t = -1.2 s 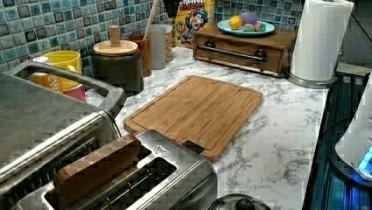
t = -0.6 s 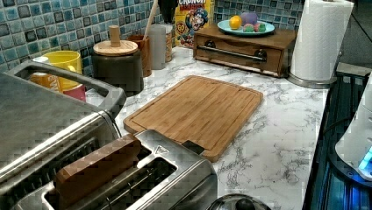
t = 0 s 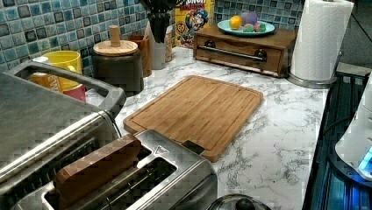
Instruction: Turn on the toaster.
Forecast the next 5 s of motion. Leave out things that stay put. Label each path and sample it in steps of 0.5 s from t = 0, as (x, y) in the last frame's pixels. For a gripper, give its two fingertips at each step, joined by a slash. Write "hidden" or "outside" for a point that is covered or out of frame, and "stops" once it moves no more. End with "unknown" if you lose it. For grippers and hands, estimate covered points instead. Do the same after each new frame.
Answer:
brown toy bread slice: (99, 173) (99, 173) (99, 173) (99, 173) (99, 173) (99, 173) (99, 173) (99, 176) (99, 181) (100, 188) (101, 194)
black robot gripper: (159, 43)/(162, 41) (159, 59)/(162, 57) (167, 68)/(170, 66) (189, 85)/(191, 83) (205, 106)/(207, 104) (204, 125)/(206, 123) (211, 144)/(214, 142) (208, 149)/(211, 147) (207, 156)/(210, 153) (205, 165)/(208, 163) (197, 174)/(200, 171)

